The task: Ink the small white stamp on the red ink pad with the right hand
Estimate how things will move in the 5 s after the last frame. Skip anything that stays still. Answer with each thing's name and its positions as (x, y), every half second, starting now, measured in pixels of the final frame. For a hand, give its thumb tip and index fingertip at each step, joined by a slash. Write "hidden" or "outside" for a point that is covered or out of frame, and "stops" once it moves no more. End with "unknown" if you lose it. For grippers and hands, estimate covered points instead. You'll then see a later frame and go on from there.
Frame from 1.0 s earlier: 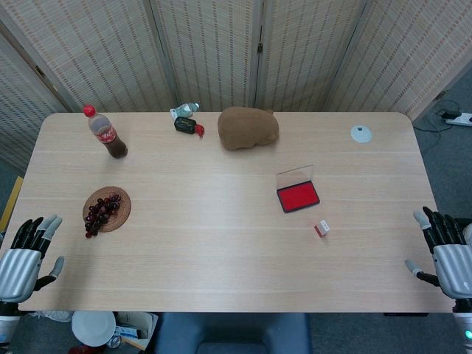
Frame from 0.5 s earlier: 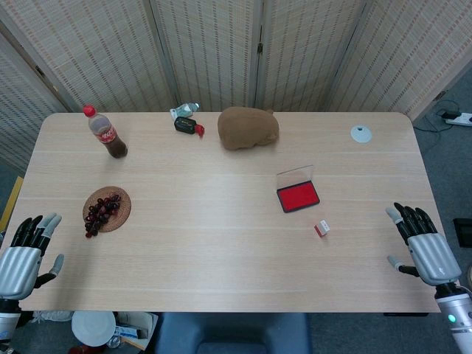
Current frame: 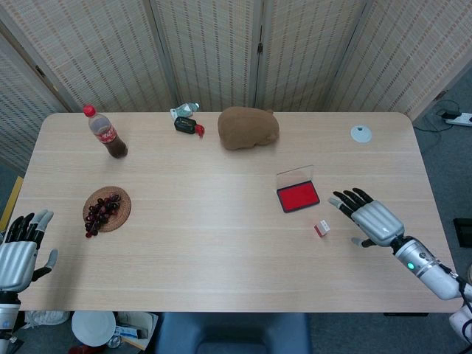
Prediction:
small white stamp: (322, 229) (322, 229) (322, 229) (322, 229) (322, 229) (323, 230) (325, 229) (322, 210) (309, 198) (306, 197) (304, 197)
left robot hand: (55, 250)/(52, 212) (52, 248)/(49, 210) (50, 249)/(46, 211) (51, 251)/(47, 212) (52, 253)/(48, 214) (53, 253)/(49, 214) (54, 253)/(50, 214) (55, 253)/(51, 213) (46, 251)/(41, 212) (43, 251)/(36, 211) (40, 251)/(31, 211)
right robot hand: (353, 240)/(329, 199) (341, 244)/(317, 213) (334, 242)/(315, 214) (333, 240)/(317, 216) (330, 238)/(318, 219) (329, 237)/(320, 222) (330, 235)/(323, 221) (329, 215)/(322, 201) (313, 204)/(307, 189) (310, 203)/(304, 188) (307, 203)/(301, 188)

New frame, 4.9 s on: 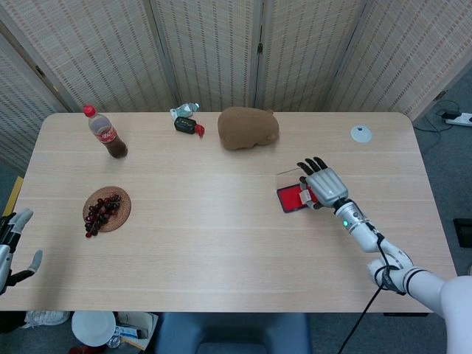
small white stamp: (305, 197) (303, 197) (302, 198) (301, 198) (301, 198) (300, 196) (301, 196) (315, 222) (313, 226) stops
right robot hand: (308, 203)/(302, 188) (306, 203)/(301, 188) (305, 204)/(300, 189) (305, 204)/(299, 190) (305, 204)/(299, 190) (304, 202)/(298, 187) (305, 203)/(299, 187) (320, 227)/(313, 213) (318, 231)/(311, 216) (317, 232)/(310, 216) (318, 232)/(303, 205)

